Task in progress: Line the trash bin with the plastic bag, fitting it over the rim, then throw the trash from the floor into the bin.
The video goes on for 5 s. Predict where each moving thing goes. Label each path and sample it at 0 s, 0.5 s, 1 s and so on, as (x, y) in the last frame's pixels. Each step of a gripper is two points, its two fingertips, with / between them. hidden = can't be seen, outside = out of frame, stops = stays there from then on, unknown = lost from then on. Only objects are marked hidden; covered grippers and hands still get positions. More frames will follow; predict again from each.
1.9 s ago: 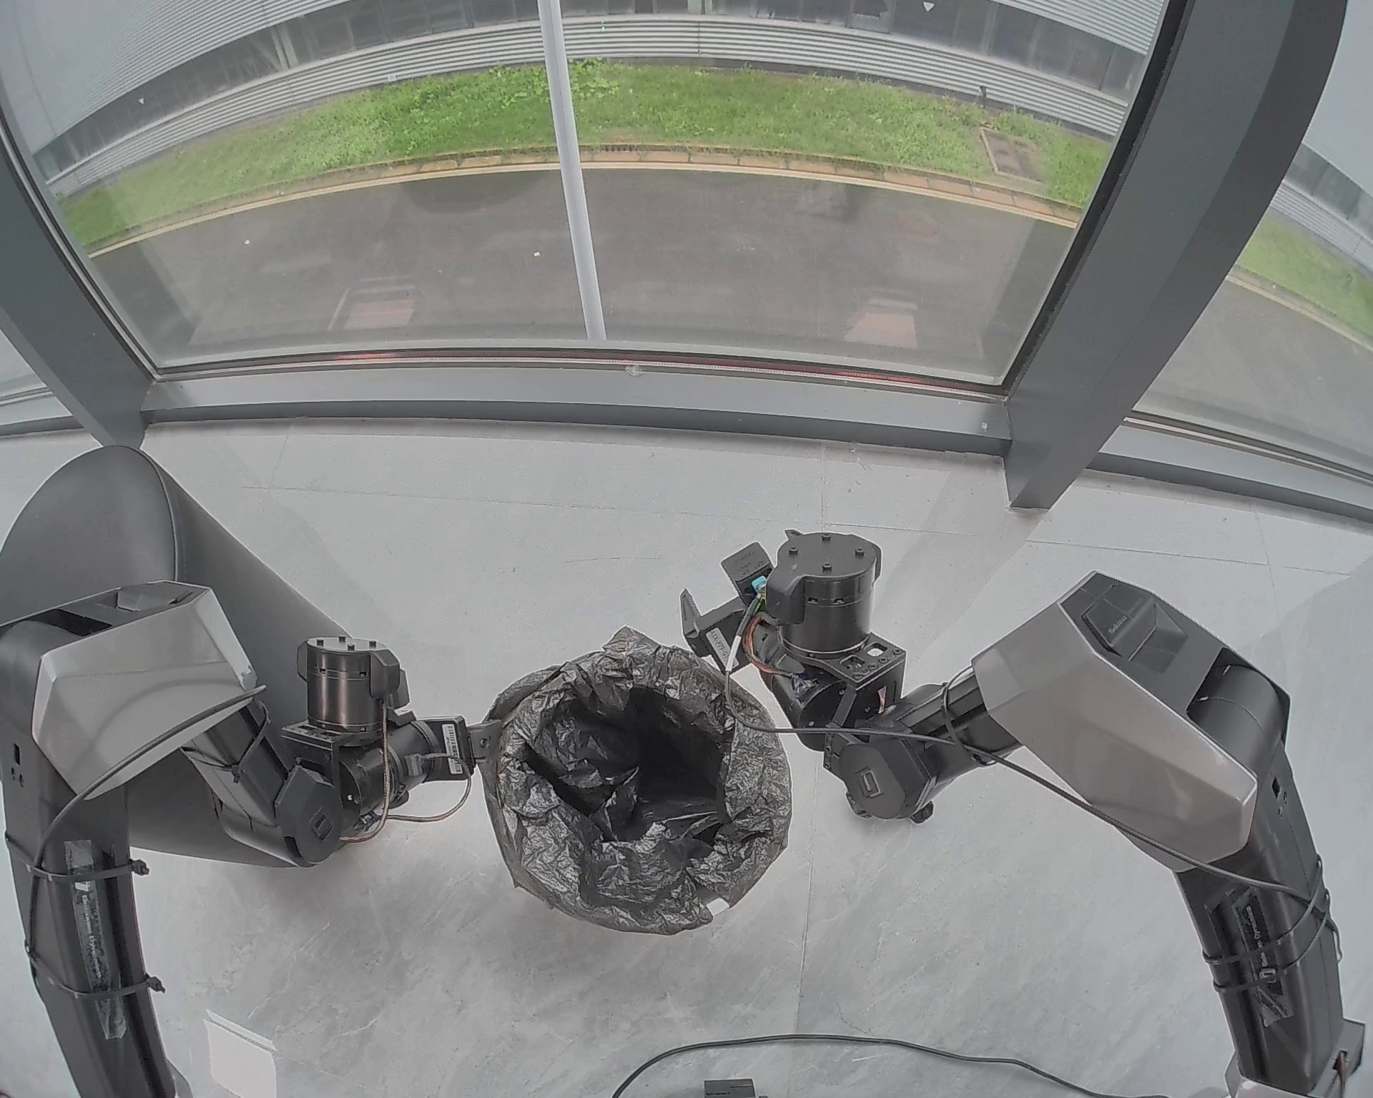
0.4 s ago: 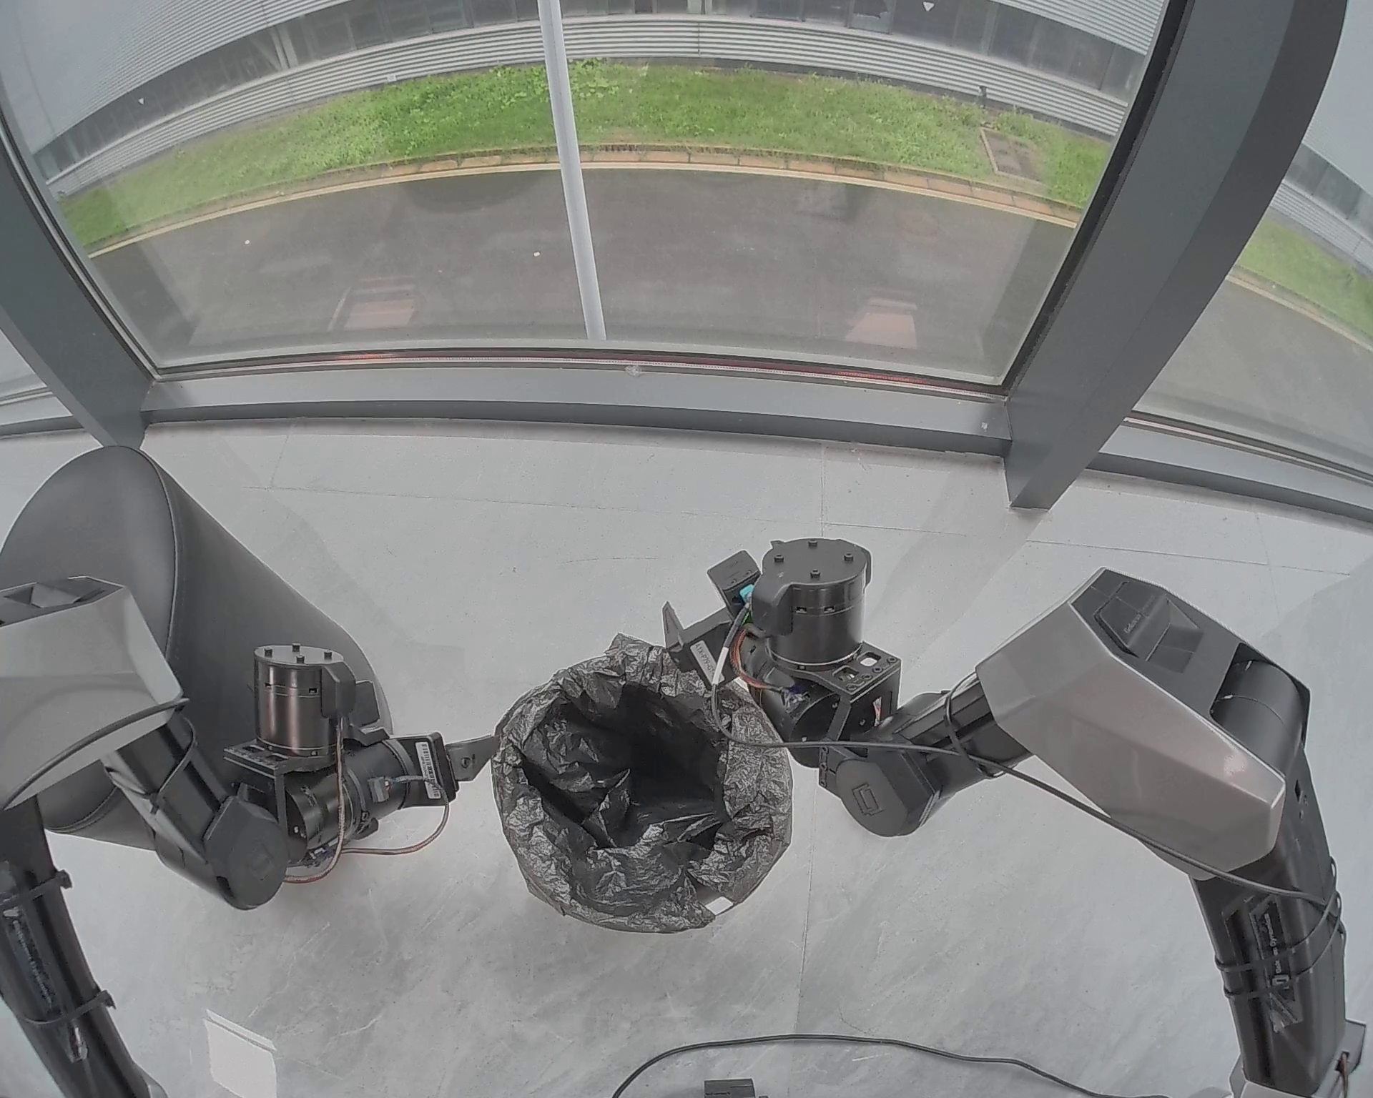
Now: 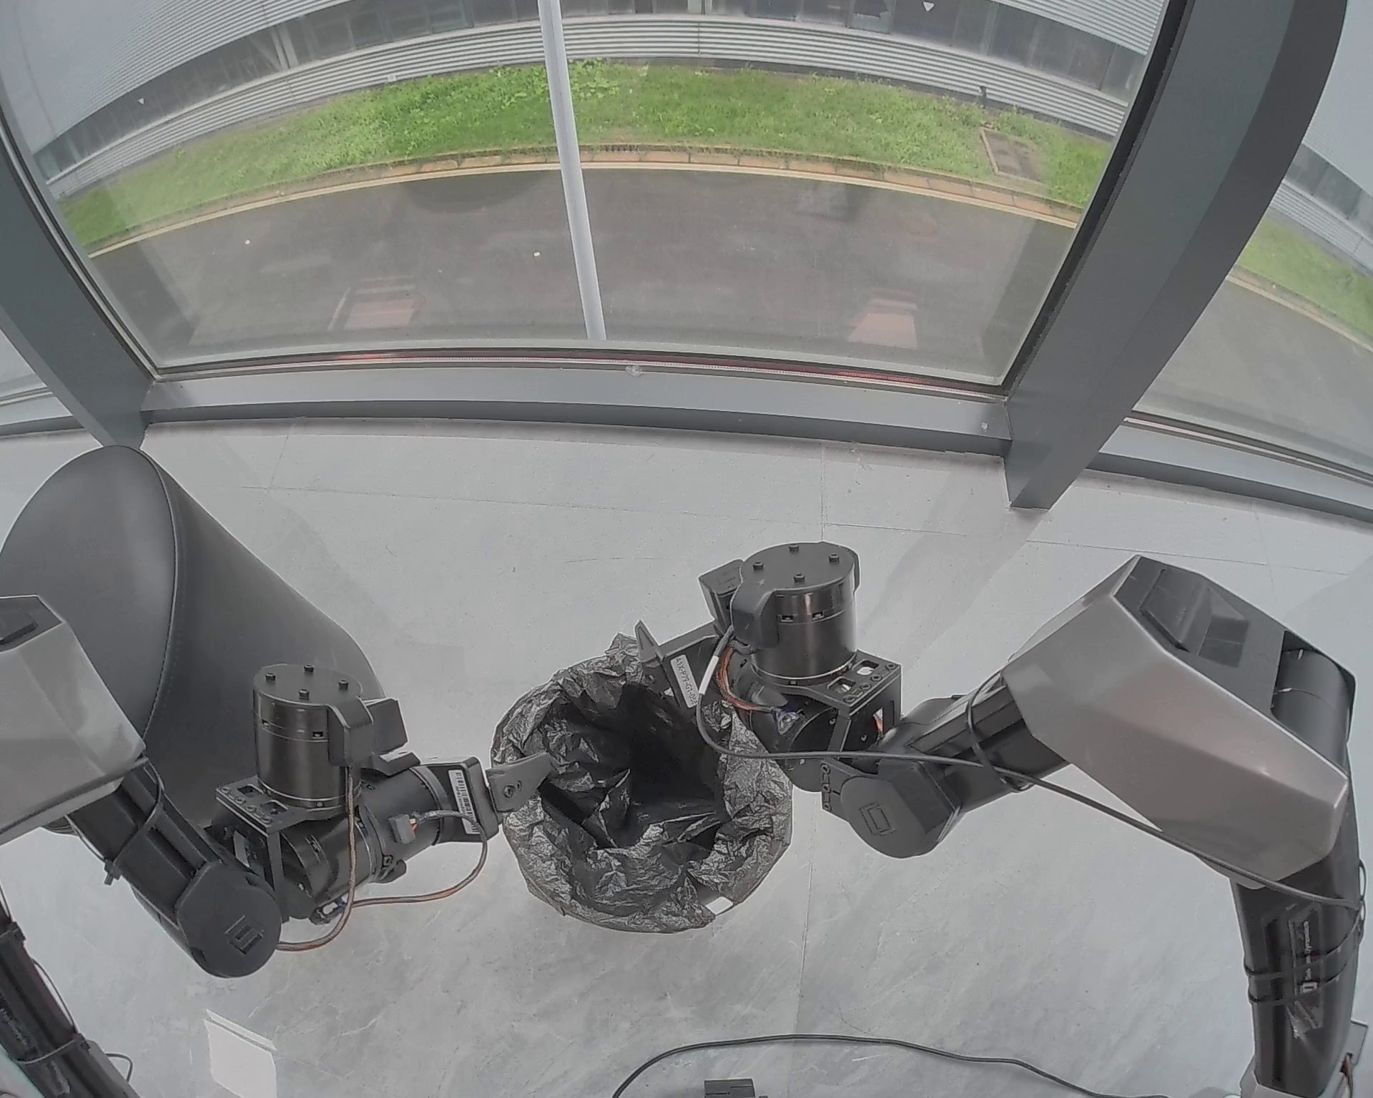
robot's left gripper: (445, 777)/(547, 772) (522, 756)/(645, 746) (599, 768)/(718, 761) (568, 754)/(675, 746) (554, 759)/(654, 750) (574, 758)/(677, 749) (585, 706)/(713, 694) (376, 624)/(484, 590) (351, 630)/(455, 597) (300, 606)/(391, 570) (265, 586)/(346, 549)
robot's right gripper: (645, 623)/(755, 574) (697, 561)/(821, 565) (751, 523)/(869, 544) (753, 531)/(870, 551) (755, 526)/(871, 546) (756, 535)/(871, 554) (763, 556)/(876, 568) (812, 649)/(910, 639) (855, 729)/(946, 711) (854, 689)/(940, 658) (841, 656)/(922, 625)

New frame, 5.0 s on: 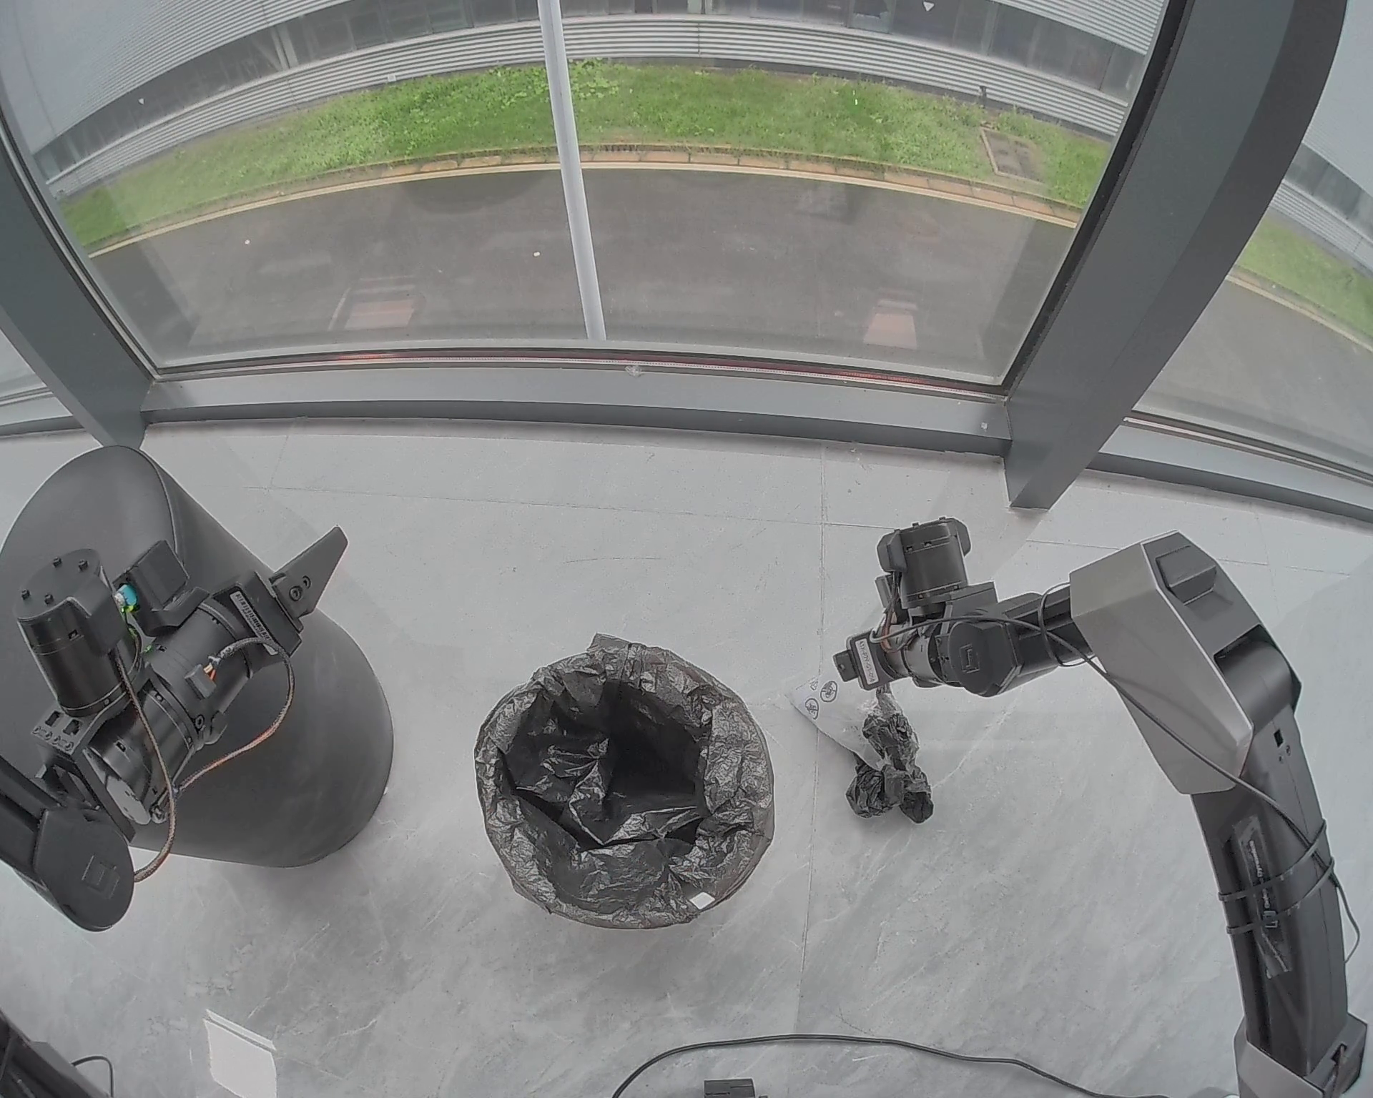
crumpled black plastic: (888, 763) (888, 763) (884, 772) (883, 770) (886, 761) (883, 760) (880, 758) (867, 736) (842, 684) (768, 674) (682, 675)
translucent white plastic wrapper: (843, 721) (843, 721) (840, 724) (840, 718) (841, 707) (841, 706) (838, 704) (818, 683) (776, 637) (682, 643) (575, 661)
robot's left gripper: (265, 586)/(346, 549) (271, 597)/(351, 559) (276, 605)/(357, 567) (275, 606)/(355, 566) (275, 604)/(354, 564) (275, 607)/(354, 567) (276, 607)/(354, 566) (274, 605)/(352, 563) (266, 593)/(343, 550) (249, 569)/(324, 523) (250, 566)/(326, 520)
robot's right gripper: (841, 656)/(922, 625) (850, 788)/(922, 753) (886, 910)/(954, 872) (882, 839)/(954, 806) (856, 799)/(935, 767) (847, 787)/(926, 755) (883, 779)/(888, 777) (878, 759)/(882, 757) (851, 699)/(855, 697) (779, 640)/(783, 636) (700, 697)/(705, 691)

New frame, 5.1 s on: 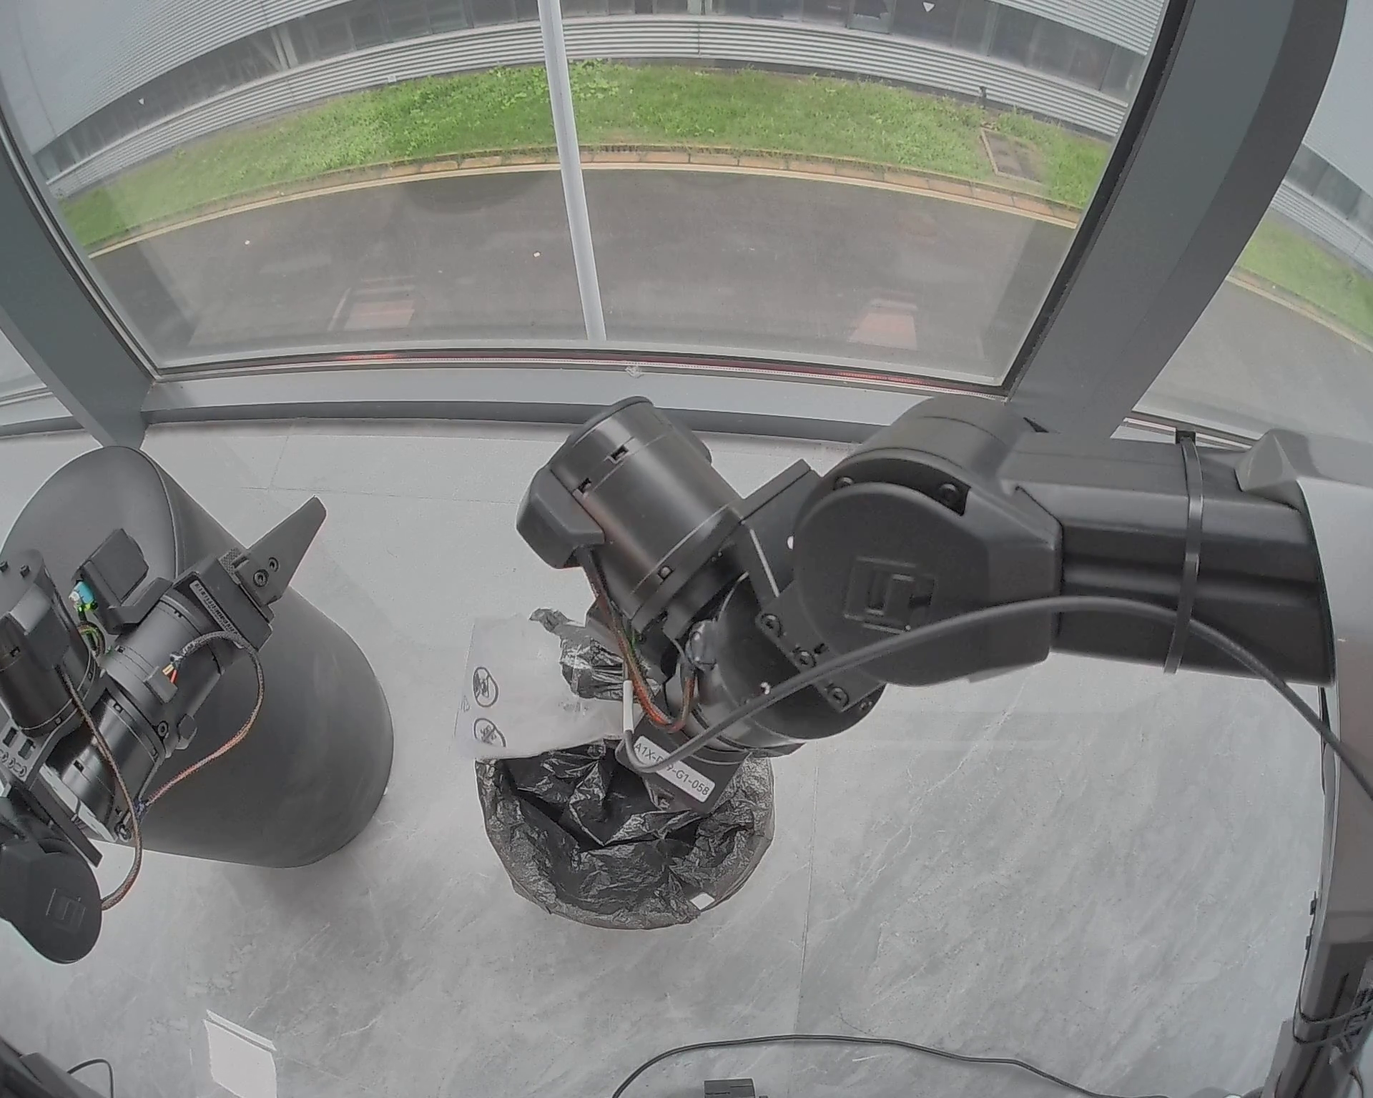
crumpled black plastic: (654, 693) (686, 759) (712, 770) (694, 774) (676, 778) (662, 781) (658, 783) stops
translucent white plastic wrapper: (543, 688) (588, 757) (614, 770) (618, 768) (622, 767) (624, 766) (623, 769) (614, 774) stops
robot's left gripper: (250, 566)/(326, 521) (252, 568)/(328, 523) (255, 569)/(331, 525) (257, 572)/(334, 528) (260, 574)/(337, 530) (266, 579)/(344, 537) (273, 589)/(352, 548) (281, 599)/(361, 560) (304, 619)/(386, 584) (307, 623)/(389, 588) (303, 609)/(386, 573)
robot's right gripper: (689, 710)/(694, 704) (697, 776)/(700, 770) (719, 793)/(722, 788) (673, 828)/(724, 747) (631, 830)/(712, 737) (596, 847)/(698, 784) (584, 836)/(688, 787) (580, 830)/(674, 793) (597, 847)/(683, 808) (592, 846)/(676, 802) (576, 822)/(663, 760)

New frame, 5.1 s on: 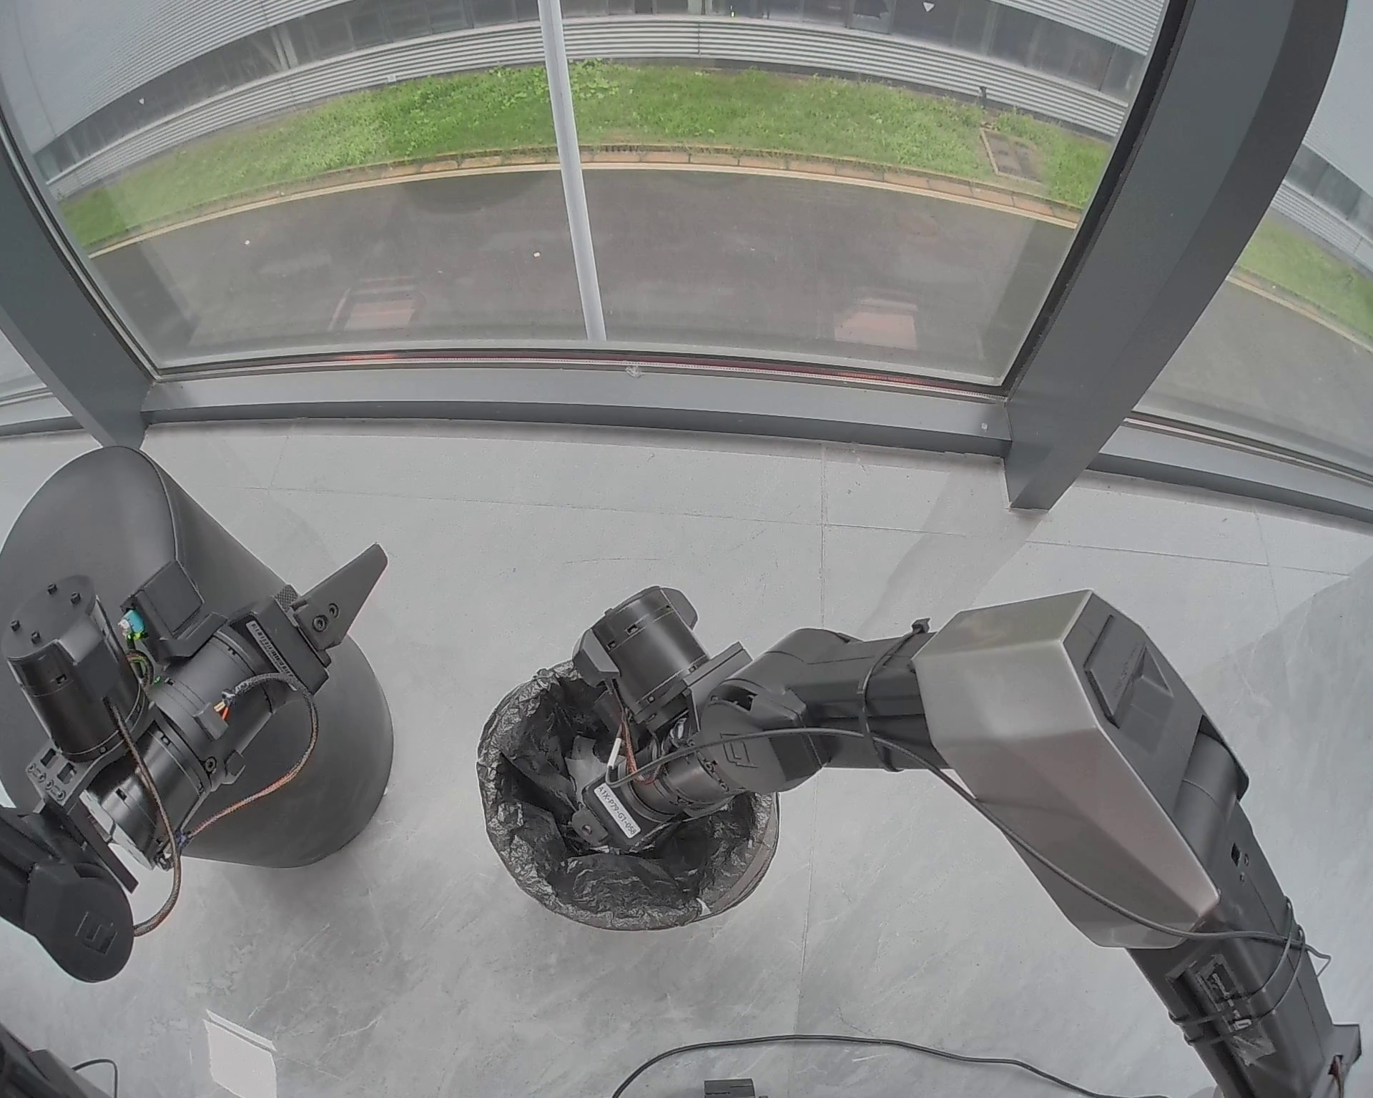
robot's left gripper: (303, 603)/(386, 567) (300, 594)/(383, 558) (301, 597)/(384, 562) (320, 617)/(407, 587) (324, 620)/(411, 592) (321, 614)/(407, 585) (304, 608)/(409, 600) (306, 619)/(422, 640) (295, 622)/(415, 662) (241, 598)/(353, 632) (125, 692)/(217, 743)
robot's right gripper: (584, 825)/(672, 761) (582, 802)/(678, 735) (566, 824)/(657, 770) (618, 830)/(702, 784) (602, 832)/(686, 784) (582, 828)/(667, 764) (692, 809)/(759, 714) (910, 835)/(961, 697) (1047, 789)/(1119, 633) (1099, 712)/(1217, 586) (1322, 569)/outside

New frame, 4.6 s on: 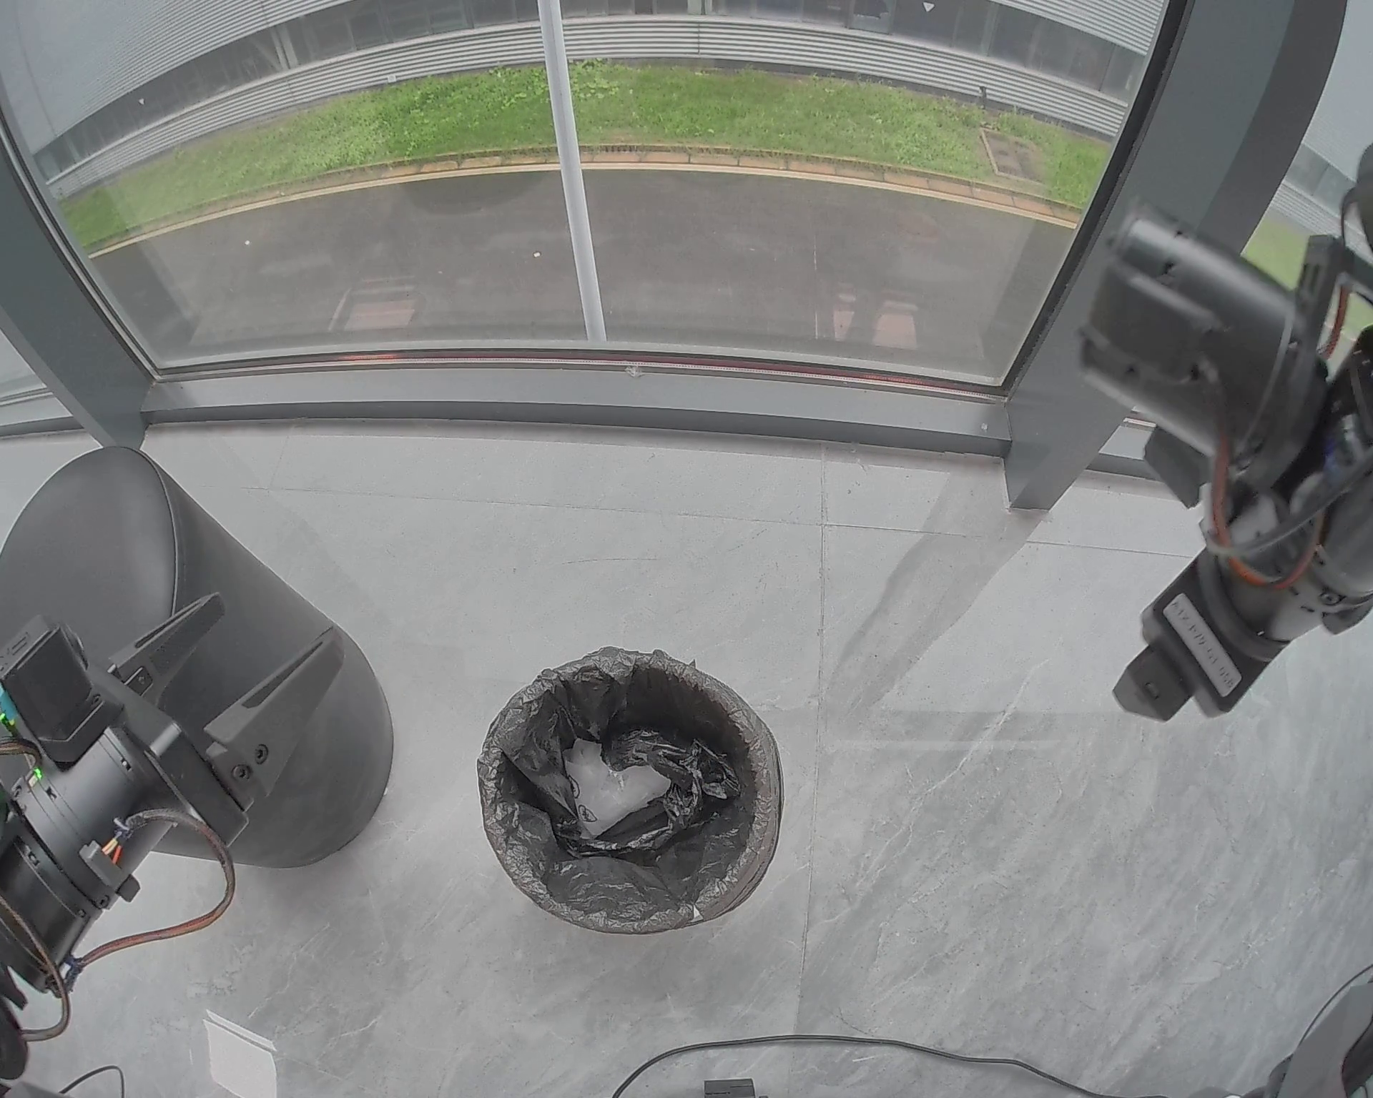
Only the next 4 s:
robot's left gripper: (234, 618)/(345, 655) (73, 700)/(152, 741) outside/(19, 843) outside/(32, 901) (33, 917)/(122, 951) (40, 914)/(136, 962) (48, 920)/(131, 958) (44, 916)/(137, 962) (68, 930)/(171, 991)
robot's right gripper: (1129, 690)/(1247, 568) outside outside outside outside outside (1354, 864)/outside (1305, 910)/outside (1294, 922)/(1372, 863)

